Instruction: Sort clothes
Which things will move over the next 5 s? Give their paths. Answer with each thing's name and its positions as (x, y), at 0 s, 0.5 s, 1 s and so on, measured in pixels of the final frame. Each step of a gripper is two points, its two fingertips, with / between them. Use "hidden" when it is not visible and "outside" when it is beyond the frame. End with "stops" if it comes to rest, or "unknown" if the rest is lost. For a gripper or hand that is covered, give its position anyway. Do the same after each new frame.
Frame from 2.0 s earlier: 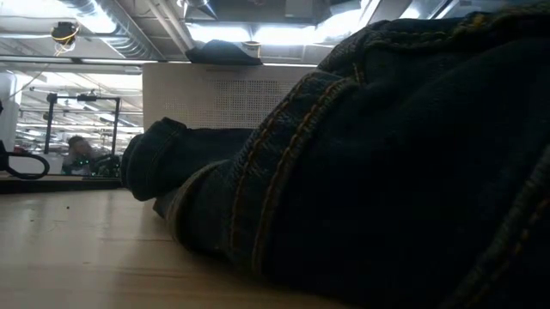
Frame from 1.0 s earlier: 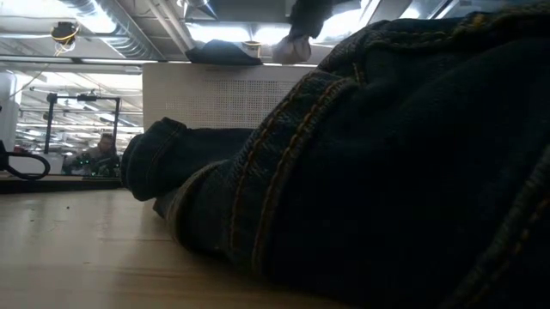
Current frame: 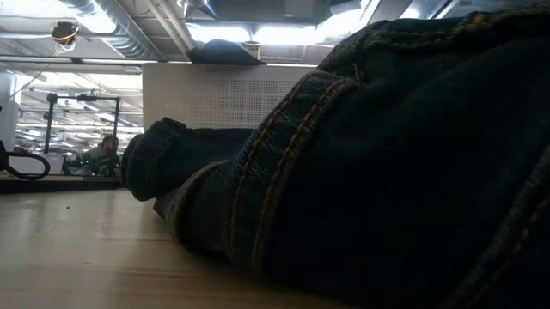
dark blue jeans: (378, 167) (378, 167) (377, 166) (372, 165) (356, 164) (340, 163) (337, 163) (338, 140) (328, 109) (278, 104) (258, 112)

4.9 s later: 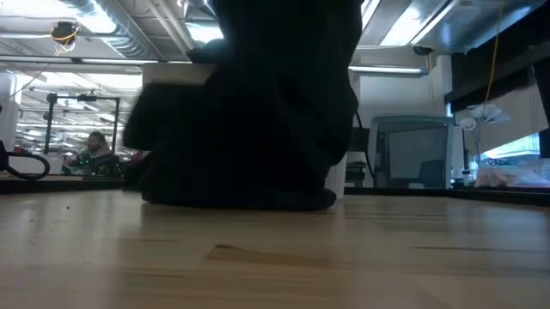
dark blue jeans: (256, 110) (265, 118) (267, 121) (265, 121) (265, 120) (240, 110) (225, 114) (217, 127) (208, 139) (205, 144) (205, 144)
left gripper: outside outside outside (157, 45)/(134, 43) (164, 95)/(146, 62) (179, 79)/(168, 64) (188, 73)/(184, 64) (194, 72)/(196, 63) (200, 72)/(208, 62) (192, 47)/(214, 38) (184, 20)/(214, 11)
right gripper: outside (279, 56)/(290, 60) outside outside (376, 60)/(366, 49) (319, 63)/(316, 52) (296, 60)/(298, 51) (294, 53)/(300, 47) (293, 46)/(302, 43) (300, 33)/(312, 34) (315, 42)/(327, 50)

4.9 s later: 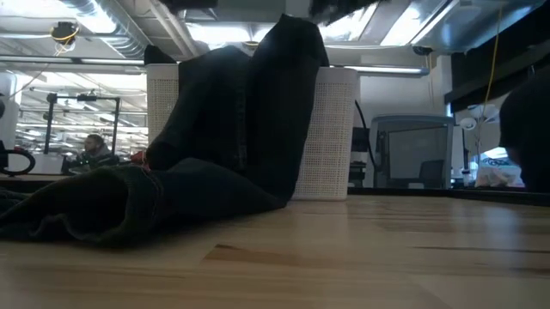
dark blue jeans: (205, 144) (205, 144) (205, 144) (167, 113) (235, 68) (265, 60) (267, 81) (266, 86) (260, 105) stops
left gripper: (178, 15)/(215, 5) (210, 44)/(209, 35) (211, 40)/(211, 31) (211, 50)/(213, 41) outside (230, 21)/(232, 13) (219, 65)/(235, 55) (223, 60)/(238, 55) (222, 85)/(237, 81) (231, 68)/(239, 63) (218, 52)/(222, 47)
right gripper: (311, 21)/(325, 25) (333, 130)/(337, 150) (288, 163)/(290, 180) (227, 67)/(231, 79) outside (279, 13)/(290, 17) (293, 51)/(305, 53) (285, 35)/(299, 35) (273, 78)/(286, 80) (278, 69)/(288, 68) (312, 46)/(319, 44)

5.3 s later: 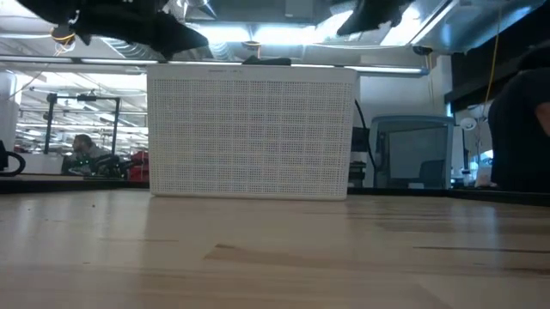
left gripper: (206, 45)/(208, 39) (195, 51)/(196, 46) (184, 58)/(185, 53) (174, 68)/(175, 63) (164, 79)/(165, 74) (154, 79)/(156, 74) (151, 76)/(153, 71) stops
right gripper: (337, 33)/(342, 31) (367, 44)/(370, 38) (398, 55)/(398, 45) (418, 66)/(426, 69) (421, 83)/(437, 98) (419, 99)/(423, 102) (416, 106)/(420, 108) (422, 97)/(427, 106) (432, 79)/(439, 101) (435, 72)/(444, 100) (435, 72)/(444, 100)

